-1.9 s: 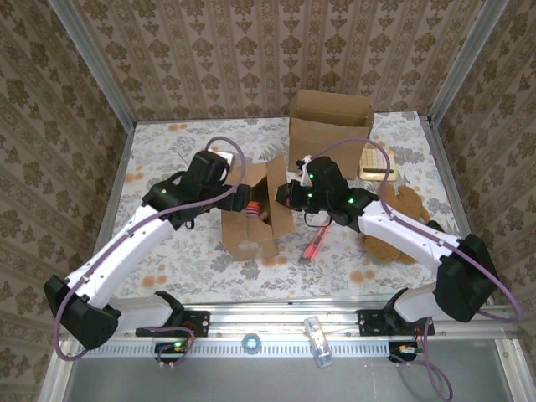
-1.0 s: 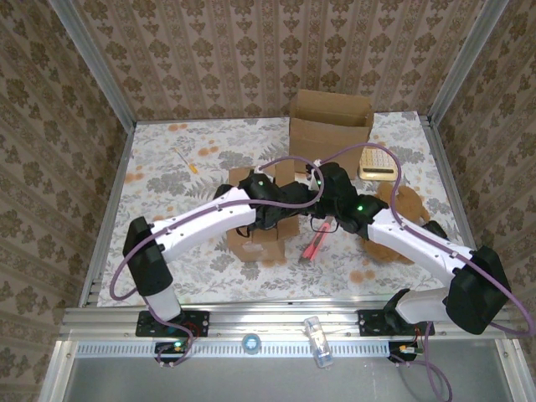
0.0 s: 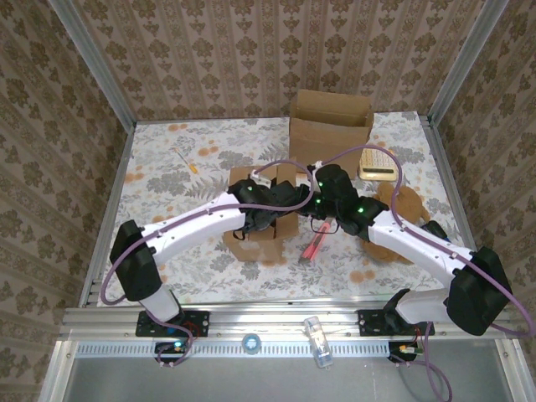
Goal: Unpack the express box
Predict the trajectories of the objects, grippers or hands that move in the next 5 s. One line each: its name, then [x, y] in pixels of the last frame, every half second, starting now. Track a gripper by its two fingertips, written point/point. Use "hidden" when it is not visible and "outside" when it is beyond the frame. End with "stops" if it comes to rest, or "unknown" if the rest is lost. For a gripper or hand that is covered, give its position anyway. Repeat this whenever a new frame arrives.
robot's left gripper: [232, 205]/[247, 211] [235, 199]/[236, 199] [229, 203]/[229, 203] [211, 203]/[242, 210] [241, 162]/[265, 184] [262, 180]/[272, 204] [258, 176]/[266, 197] [259, 176]/[263, 188] [257, 173]/[257, 174] [245, 160]/[245, 160] [233, 164]/[233, 164]
robot's right gripper: [284, 198]/[284, 198] [288, 198]/[288, 198] [290, 199]/[290, 199] [287, 198]/[287, 198] [287, 199]/[287, 199] [288, 198]/[288, 198] [289, 199]/[290, 199] [289, 200]/[289, 200] [289, 200]/[289, 200] [288, 184]/[288, 184] [284, 185]/[293, 183]

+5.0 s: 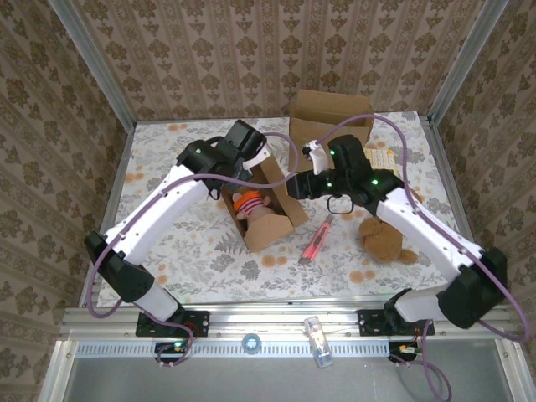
robot's right gripper: [286, 186]/[295, 182] [291, 203]/[300, 193] [272, 208]/[272, 208] [254, 206]/[254, 206] [255, 200]/[255, 200] [255, 199]/[255, 199] [256, 206]/[256, 206] [256, 213]/[262, 207] [253, 214]/[265, 207] [260, 211]/[260, 211] [264, 212]/[264, 212]

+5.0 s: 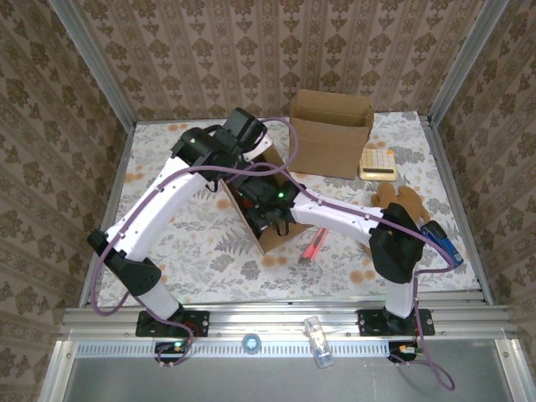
small taped cardboard box: [263, 199] [260, 201] [255, 199] [248, 202] [241, 197] [238, 181] [243, 183] [246, 187] stops
plush doll with striped shirt: [255, 209] [255, 211] [260, 201] [264, 191] [273, 187] [303, 185] [331, 192] [343, 196] [337, 201] [310, 199] [299, 199]
robot's left gripper: [236, 161]/[236, 161] [235, 163]/[235, 163] [230, 168]/[230, 168] [223, 169]/[223, 169] [207, 170]/[207, 170] [196, 160]/[196, 160] [212, 151]/[212, 151] [214, 142]/[227, 143] [202, 130]/[232, 132] [186, 152]/[219, 155] [179, 169]/[212, 172]
robot's right gripper: [264, 212]/[264, 212] [263, 213]/[263, 213] [266, 204]/[266, 204] [267, 188]/[267, 188] [277, 182]/[277, 182] [310, 180]/[310, 180] [338, 191]/[338, 191] [347, 192]/[347, 192] [341, 195]/[341, 195] [315, 188]/[315, 188] [302, 189]/[302, 189]

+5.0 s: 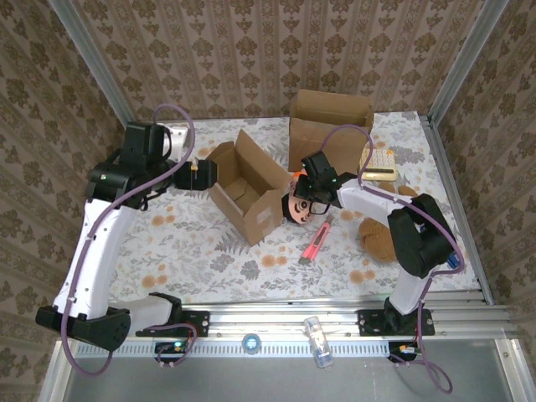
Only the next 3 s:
brown teddy bear: [393, 224] [393, 224] [393, 224] [393, 224] [393, 224] [388, 210] [383, 198]
robot's left gripper: [179, 169]/[212, 172] [179, 174]/[212, 177] [159, 174]/[193, 172] [148, 196]/[180, 191] [148, 204]/[178, 198] [165, 186]/[194, 188] [162, 191]/[190, 191]
robot's right gripper: [302, 189]/[302, 189] [290, 184]/[316, 191] [315, 167]/[344, 175] [360, 190]/[392, 195] [376, 205]/[409, 212] [365, 196]/[396, 198] [360, 179]/[389, 179]

